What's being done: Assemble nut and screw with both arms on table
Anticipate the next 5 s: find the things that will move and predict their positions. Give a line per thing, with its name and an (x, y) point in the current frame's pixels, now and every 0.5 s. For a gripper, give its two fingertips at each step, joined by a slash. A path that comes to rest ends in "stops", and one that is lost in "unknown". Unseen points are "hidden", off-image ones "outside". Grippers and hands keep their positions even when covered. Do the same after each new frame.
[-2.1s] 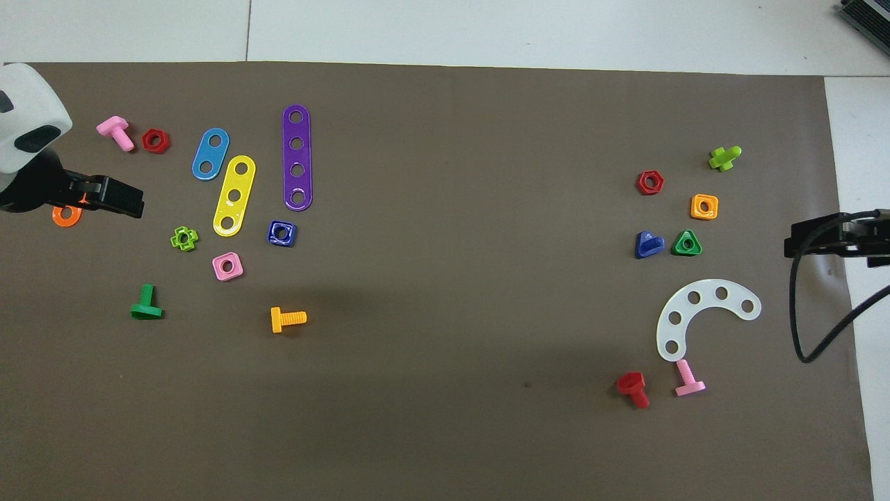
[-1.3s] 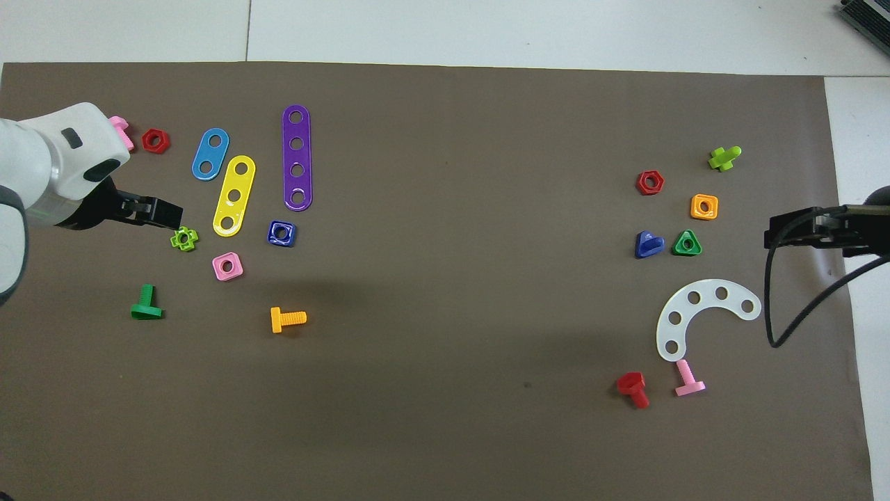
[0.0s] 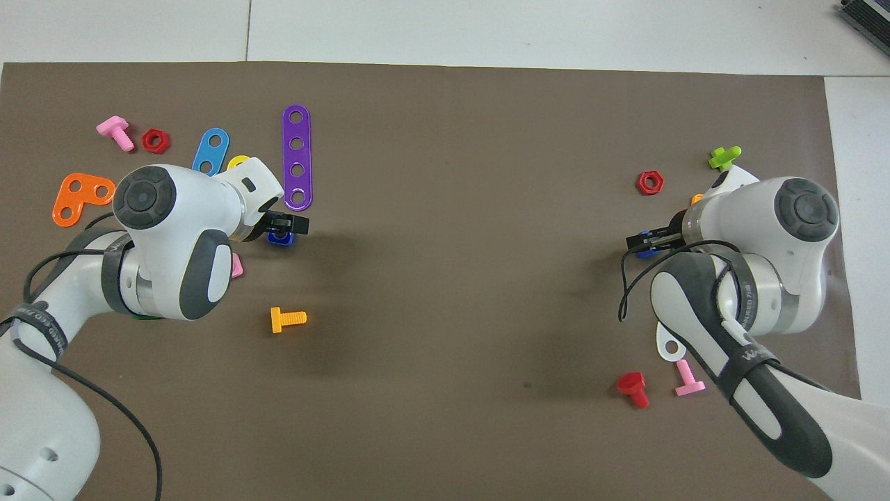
blue square nut: (282, 234) (282, 234) (284, 234) (285, 231) (283, 219) (280, 206) (277, 196) (275, 190) (281, 188) (315, 189) (384, 194)
blue triangle-head screw: (649, 245) (649, 245) (649, 245) (649, 245) (648, 245) (639, 219) (548, 206) (467, 206) hidden (430, 232) (430, 232)
robot's left gripper: (298, 223)/(251, 218) (299, 234)/(256, 230) (299, 238)/(268, 234) (294, 236)/(271, 233) (290, 222)/(267, 219) (287, 209)/(264, 206) (284, 201)/(260, 198) (280, 193)/(256, 191) (284, 193)/(260, 191) (315, 187)/(290, 186) (392, 200)/(367, 200)
robot's right gripper: (677, 234)/(634, 242) (660, 243)/(644, 247) (660, 240)/(645, 243) (661, 238)/(646, 240) (658, 239)/(647, 241) (658, 224)/(647, 225) (556, 186)/(544, 185) (455, 213)/(445, 211) (438, 227)/(426, 225) (531, 187)/(481, 171) (737, 181)/(668, 164)

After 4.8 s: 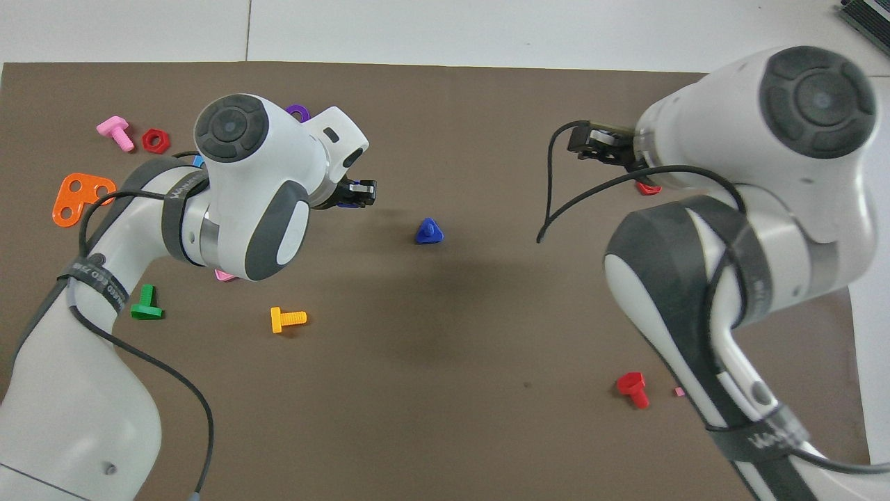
blue square nut: (357, 195) (426, 194) (440, 201) (442, 210) (443, 219) (443, 225) (441, 229) (437, 232) (431, 232) stops
robot's left gripper: (362, 198)/(337, 197) (423, 199)/(398, 199) (435, 206)/(410, 205) (438, 217)/(414, 215) (438, 226)/(414, 224) (437, 230)/(413, 228) (438, 232)/(415, 230) (438, 234)/(414, 232) (448, 231)/(406, 228) (430, 214)/(384, 212) (319, 148)/(269, 153)
robot's right gripper: (658, 171)/(595, 152) (824, 210)/(749, 195) (887, 250)/(805, 234) (875, 250)/(794, 235) (874, 250)/(794, 236) (872, 253)/(792, 239) (872, 256)/(793, 241) (872, 257)/(792, 242) (858, 257)/(781, 242) stops

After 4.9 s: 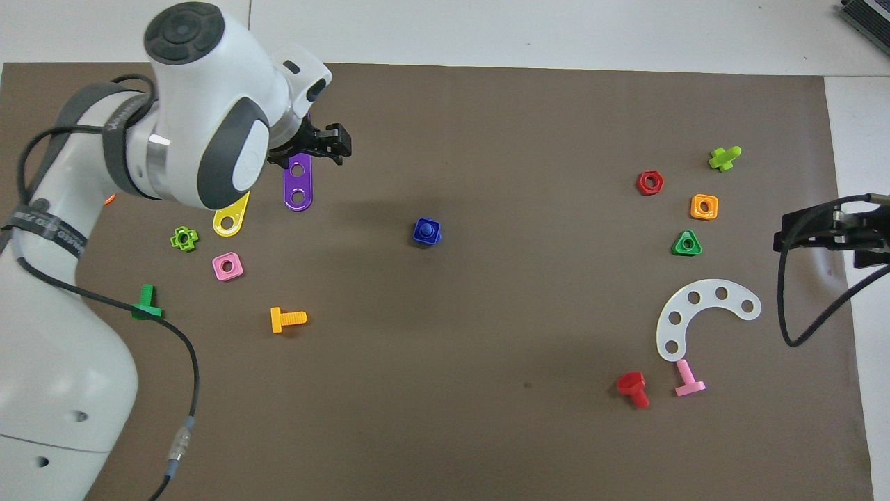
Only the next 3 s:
robot's left gripper: (336, 156)/(286, 160) (197, 148)/(144, 149) (160, 177)/(96, 177) (119, 209)/(41, 205) (116, 210)/(36, 206) (122, 211)/(44, 208) (122, 210)/(46, 209)

